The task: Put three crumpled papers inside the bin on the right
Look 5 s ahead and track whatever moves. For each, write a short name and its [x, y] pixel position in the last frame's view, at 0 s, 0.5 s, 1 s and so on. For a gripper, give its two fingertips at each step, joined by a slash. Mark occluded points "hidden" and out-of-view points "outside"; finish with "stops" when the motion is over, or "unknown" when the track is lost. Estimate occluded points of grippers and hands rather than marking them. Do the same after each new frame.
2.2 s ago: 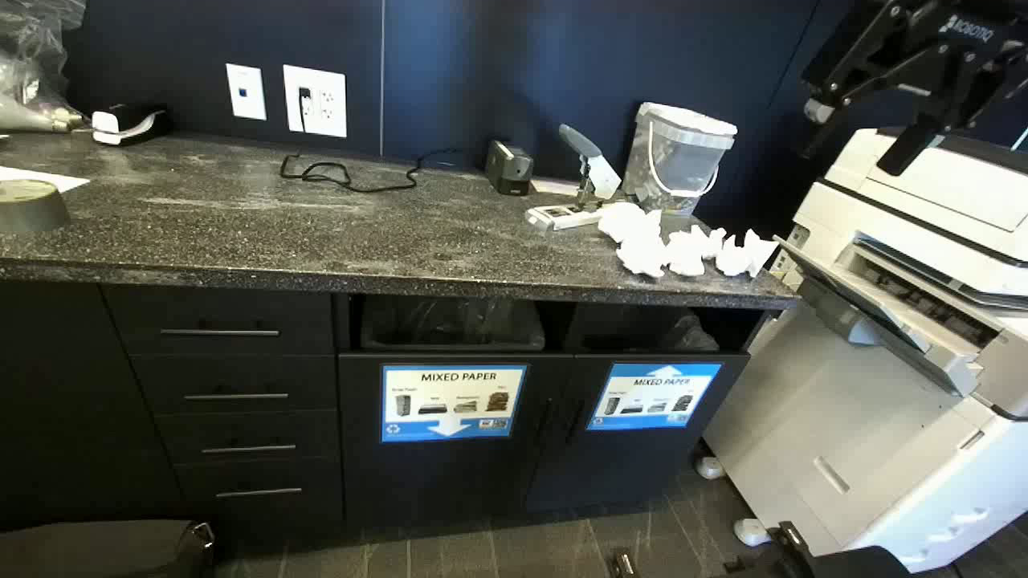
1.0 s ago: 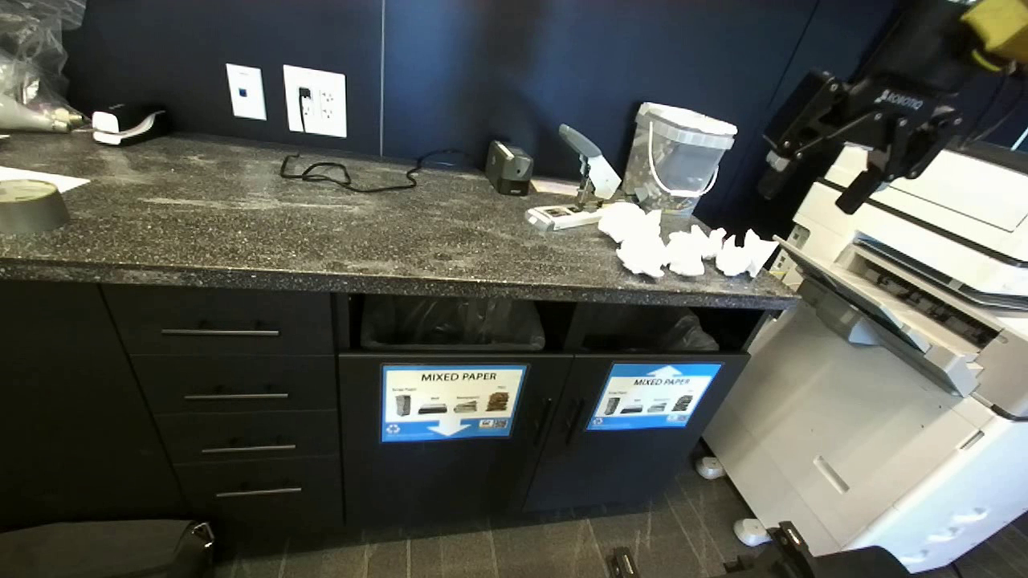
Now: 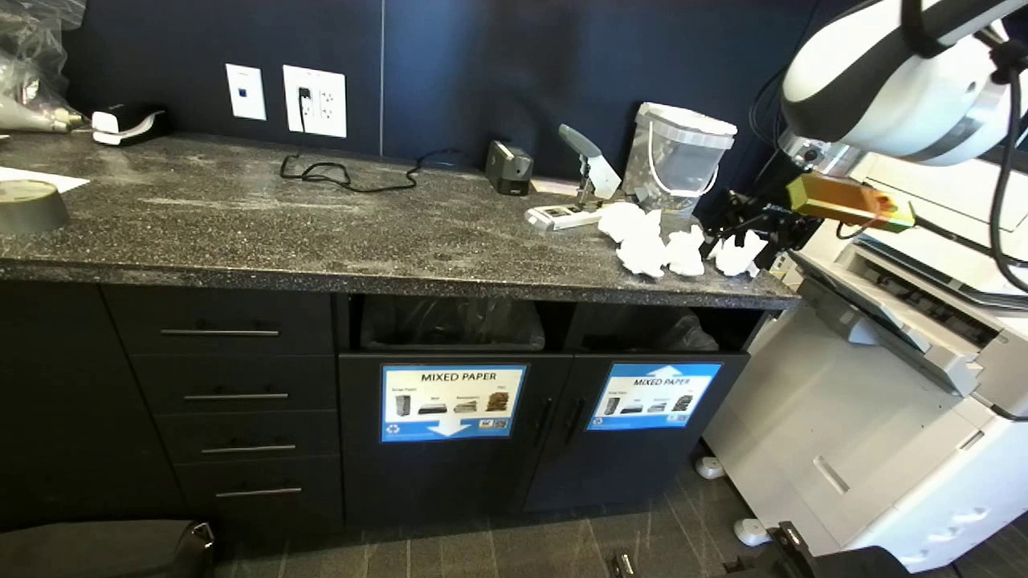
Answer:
crumpled white paper: [642, 254] [642, 254] [642, 254] [642, 254] [642, 254] [637, 255] [635, 255] [629, 253] [623, 256] [620, 263] [636, 293]
gripper: [756, 263]/[705, 254] [721, 271]/[676, 258] [695, 261]/[654, 246] [672, 260]/[634, 245] [659, 263]/[622, 249] [650, 270]/[614, 259] [647, 269]/[612, 260] [635, 267]/[620, 264] [621, 266]/[617, 266] [619, 273]/[616, 273] [643, 292]/[639, 293]

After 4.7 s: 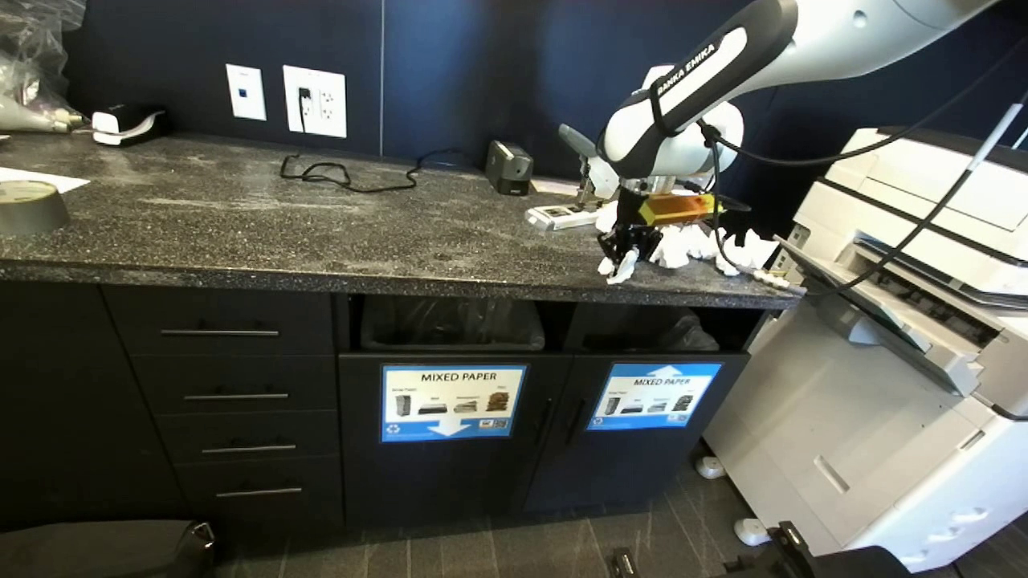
crumpled white paper: [618, 265] [646, 307] [652, 340] [656, 345] [650, 345] [642, 346] [637, 345] [631, 341] [623, 339] [617, 341] hidden
gripper: [623, 277]/[620, 278] [653, 313]/[650, 314] [661, 355]/[657, 356] [660, 353]/[657, 353] [654, 351]/[651, 351] [643, 356]/[639, 356] [640, 356]/[637, 356] [631, 344]/[628, 344] [626, 342]/[623, 342] [630, 345]/[613, 344] [642, 342]/[608, 340]

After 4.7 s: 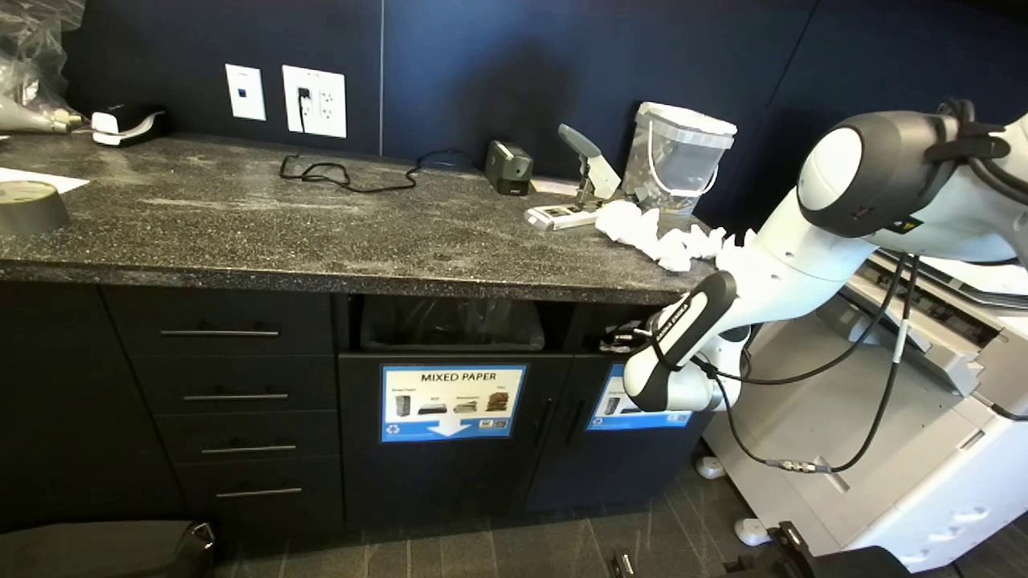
gripper: [634, 344]/[611, 343] [642, 339]/[608, 337] [649, 332]/[614, 330] [655, 344]/[620, 347] [672, 336]/[638, 345] [697, 299]/[663, 309] [728, 252]/[690, 260] [715, 252]/[674, 250] [703, 256]/[663, 251] [689, 268]/[653, 263] [681, 263]/[665, 261]

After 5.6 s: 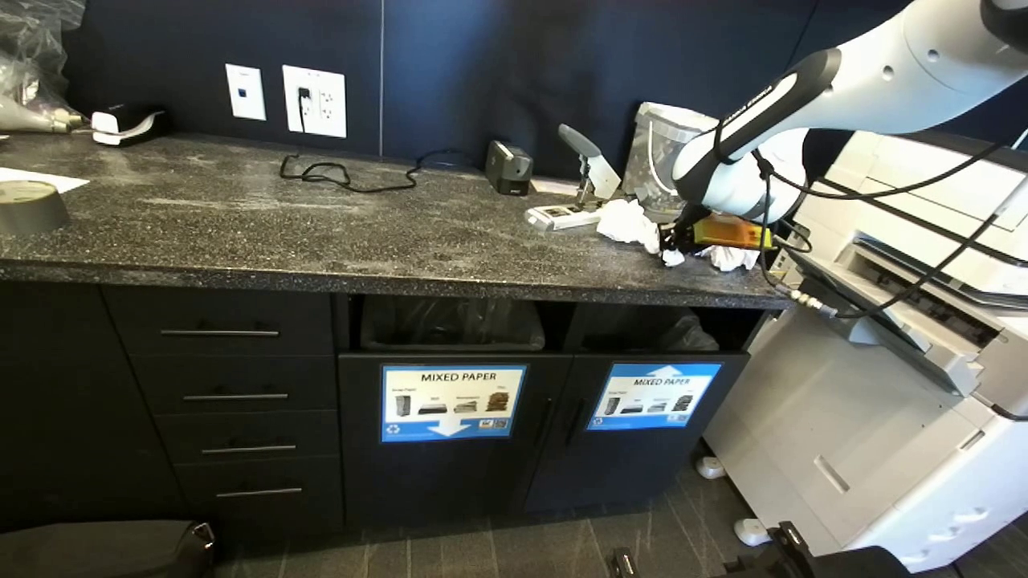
crumpled white paper: [668, 246] [659, 247] [660, 258] [662, 271] [659, 302] [656, 338] [655, 337] [649, 336] [643, 336] [636, 331] [630, 328]
gripper: [670, 262]/[664, 261] [660, 264]/[655, 264] [663, 271]/[658, 272] [672, 286]/[667, 288] [673, 361]/[668, 363] [664, 372]/[659, 374] [666, 354]/[659, 355] [657, 352]/[651, 353] [649, 353]/[643, 353] [641, 348]/[635, 348] [635, 345]/[629, 345]

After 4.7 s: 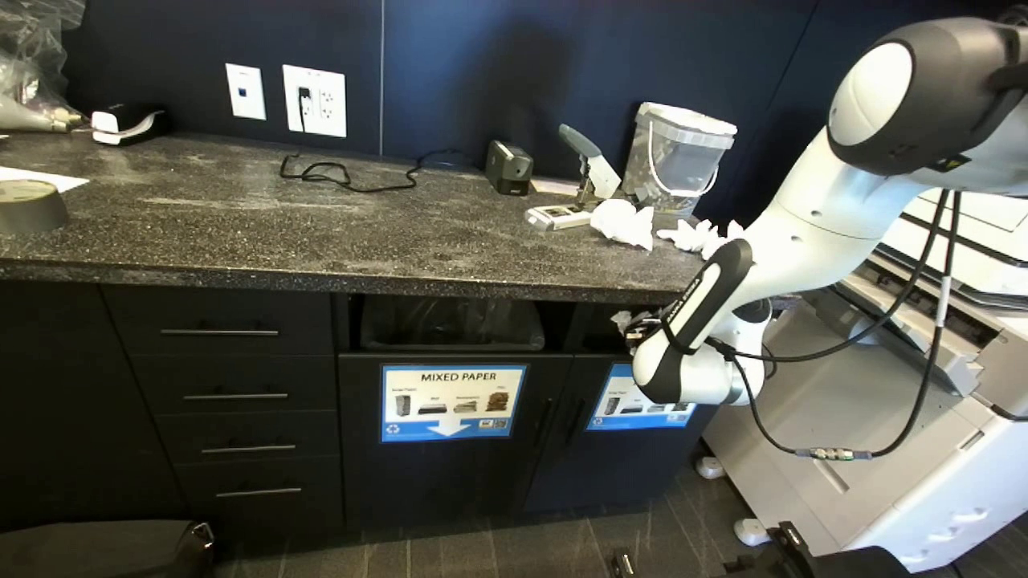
gripper: [638, 347]/[632, 346] [633, 342]/[627, 341] [633, 341]/[622, 339] [644, 343]/[613, 340] [636, 338]/[602, 335] [643, 341]/[609, 340] [655, 332]/[620, 335] [656, 328]/[620, 334] [679, 312]/[643, 325] [708, 247]/[669, 261] [742, 216]/[699, 230]

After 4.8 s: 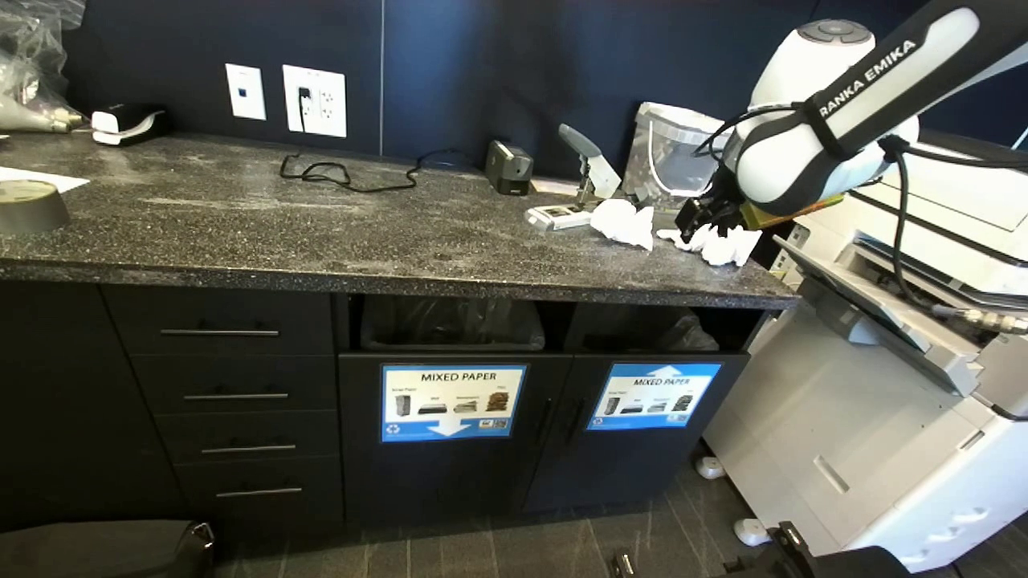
crumpled white paper: [686, 236] [686, 236] [686, 236] [686, 236] [686, 236] [683, 233] [679, 231] [676, 230] [674, 229] [667, 227] [662, 226]
gripper: [728, 225]/[686, 239] [760, 219]/[714, 227] [754, 255]/[709, 248] [754, 260]/[714, 240] [750, 258]/[721, 230] [740, 257]/[716, 226] [732, 261]/[709, 232] [727, 262]/[711, 244] [718, 257]/[716, 255] [713, 252]/[697, 239] [714, 246]/[684, 223]

